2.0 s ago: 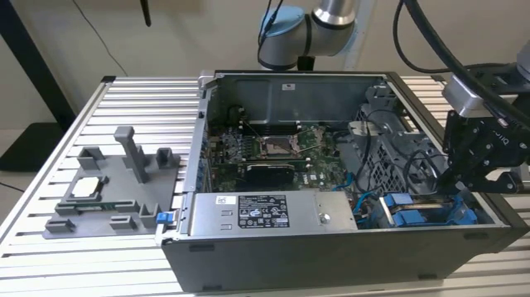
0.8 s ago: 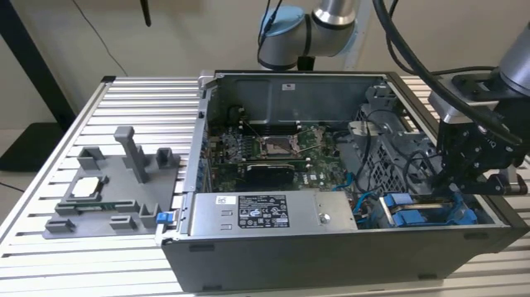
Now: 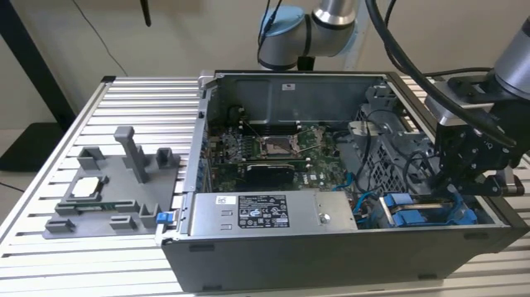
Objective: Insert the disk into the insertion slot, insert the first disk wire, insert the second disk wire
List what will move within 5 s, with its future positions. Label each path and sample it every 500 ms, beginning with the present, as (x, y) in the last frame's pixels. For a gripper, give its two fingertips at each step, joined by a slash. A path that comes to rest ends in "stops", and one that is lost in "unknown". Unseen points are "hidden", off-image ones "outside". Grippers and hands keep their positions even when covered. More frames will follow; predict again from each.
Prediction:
gripper: (440, 190)/(440, 190) (440, 190)/(440, 190) (439, 190)/(439, 190) (438, 190)/(438, 190) (437, 191)/(437, 191) (436, 192)/(436, 192) (436, 192)/(436, 192) (429, 159)/(461, 209) (435, 150)/(469, 199) (440, 142)/(476, 192) (446, 142)/(483, 191)

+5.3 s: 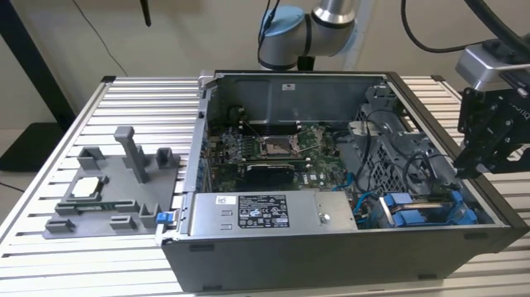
gripper: (453, 141)/(490, 191) (458, 142)/(496, 191) (457, 141)/(493, 190) (456, 139)/(489, 188) (455, 141)/(486, 189) (454, 141)/(484, 190) (453, 141)/(482, 190) (461, 169)/(461, 169) (463, 165)/(463, 165) (465, 160)/(465, 160) (460, 159)/(460, 159)

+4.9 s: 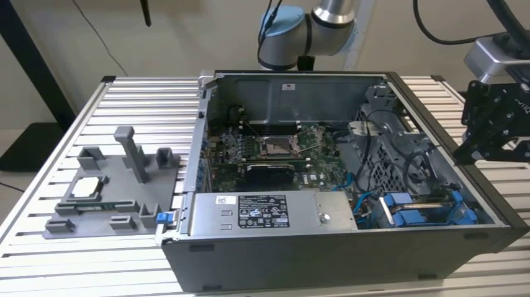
black disk cable: (421, 162) (419, 161) (418, 161) (417, 161) (417, 161) (415, 161) (414, 161) (412, 161) stops
gripper: (461, 159)/(461, 159) (455, 159)/(455, 159) (452, 159)/(452, 159) (452, 159)/(452, 159) (447, 159)/(447, 159) (443, 159)/(443, 159) (437, 159)/(437, 159) (431, 158)/(431, 158) (427, 159)/(427, 159) (425, 161)/(425, 161) (423, 164)/(423, 164)

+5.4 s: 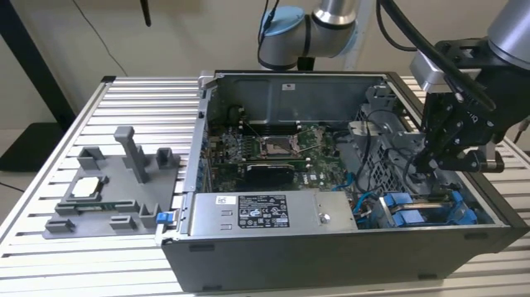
gripper: (422, 166)/(422, 166) (422, 168)/(422, 168) (422, 168)/(422, 168) (422, 172)/(422, 172) (421, 175)/(421, 175) (420, 178)/(420, 178) (422, 180)/(422, 180) (425, 183)/(425, 183) (428, 186)/(428, 186) stops

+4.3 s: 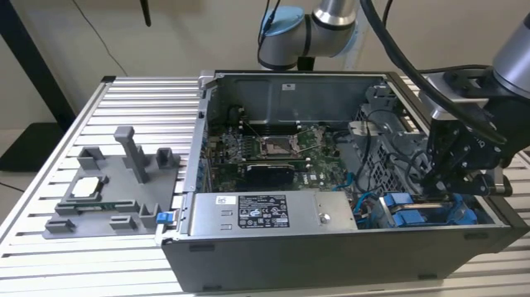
gripper: (429, 187)/(429, 187) (429, 189)/(429, 189) (429, 190)/(429, 190) (430, 190)/(430, 190) (429, 190)/(429, 190) (428, 190)/(428, 190) (427, 190)/(427, 190) (426, 191)/(426, 191) (419, 162)/(445, 213) (425, 153)/(452, 204) (432, 142)/(462, 193)

